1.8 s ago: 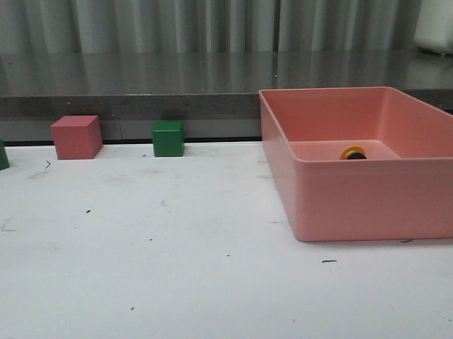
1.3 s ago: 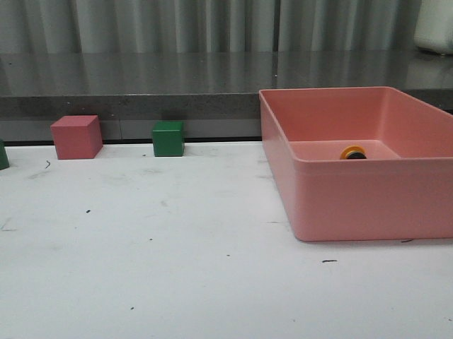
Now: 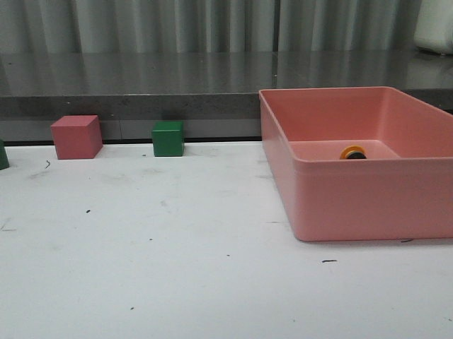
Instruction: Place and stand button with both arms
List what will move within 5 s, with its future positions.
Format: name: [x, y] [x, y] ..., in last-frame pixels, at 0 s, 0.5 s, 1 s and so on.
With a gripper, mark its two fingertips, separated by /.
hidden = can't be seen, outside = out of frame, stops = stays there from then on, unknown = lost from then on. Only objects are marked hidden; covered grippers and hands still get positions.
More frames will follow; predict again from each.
yellow-capped push button switch: [360, 167] [360, 167] [360, 167] [360, 167] [360, 167] [360, 167] [360, 167] [363, 157] [361, 95] [270, 107] [180, 133]
robot's right gripper: outside outside outside outside [421, 83]/outside [368, 140]/[412, 138] [348, 173]/[386, 173] [348, 176]/[374, 176] [348, 104]/[376, 105] [248, 70]/[280, 70] [161, 147]/[195, 145]

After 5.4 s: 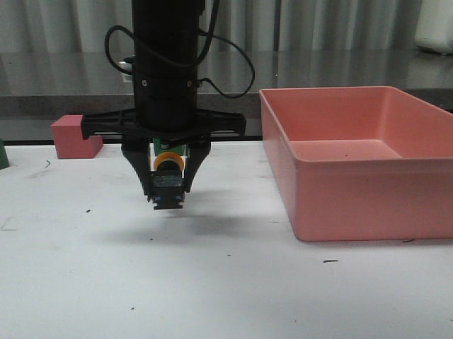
yellow-capped push button switch: [168, 181] [143, 208] [136, 212] stops
robot's left gripper: outside outside outside outside outside outside outside outside/[65, 69] [90, 156]/[147, 157] [120, 181]/[172, 183] [109, 210]/[160, 211]
robot's right gripper: [152, 191]/[184, 190] [126, 218]/[159, 220] [114, 218]/[154, 221] [137, 62]/[179, 60] outside outside outside outside outside stops

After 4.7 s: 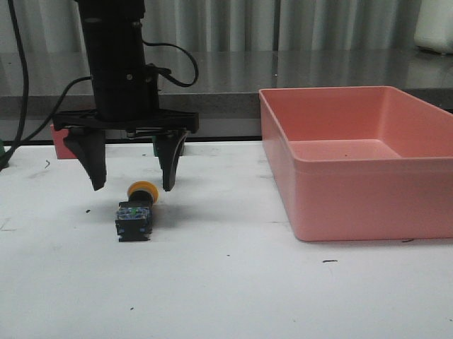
yellow-capped push button switch: [136, 212] [136, 212] [114, 169] [92, 124] [44, 88] [10, 143] [20, 154] [26, 169] [32, 186] [37, 202] [38, 205]
robot's left gripper: [112, 192]/[163, 192] [115, 213]/[162, 212] [123, 210]/[146, 211] [94, 127]/[117, 129] [41, 84]/[65, 85] outside/[18, 146] [3, 148]/[27, 149] [25, 180]/[47, 182] [29, 203]/[51, 205] [13, 218]/[48, 221] outside/[22, 177]

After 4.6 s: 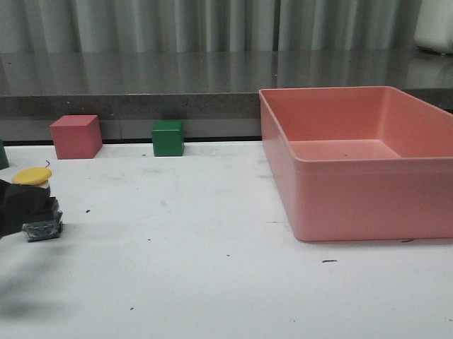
robot's left gripper: [4, 213]/[40, 216] outside/[12, 153] outside outside outside outside outside outside outside stops

